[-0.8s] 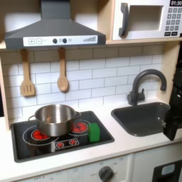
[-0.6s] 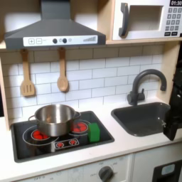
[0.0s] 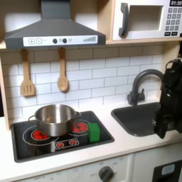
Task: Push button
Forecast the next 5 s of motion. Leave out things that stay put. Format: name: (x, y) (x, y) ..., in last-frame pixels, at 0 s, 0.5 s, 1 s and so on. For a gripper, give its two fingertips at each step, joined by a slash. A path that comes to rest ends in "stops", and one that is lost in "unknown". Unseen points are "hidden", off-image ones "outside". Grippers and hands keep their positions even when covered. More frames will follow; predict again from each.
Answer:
gripper: (160, 134)/(175, 129) (147, 127)/(162, 122) (133, 117)/(147, 112) (123, 110)/(135, 106) (114, 99)/(116, 98) (103, 89)/(103, 89) (92, 80)/(92, 80) (85, 73)/(85, 73) (80, 66)/(80, 66) (76, 58)/(76, 58) (70, 52)/(70, 52)

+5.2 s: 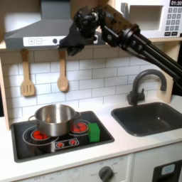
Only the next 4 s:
gripper: (68, 51)/(68, 51) (66, 49)/(66, 49) (65, 48)/(65, 48) (67, 44)/(67, 44) (68, 41)/(68, 41) (66, 41)/(66, 41) (64, 42)/(64, 42) (63, 41)/(63, 41) (62, 40)/(62, 40)

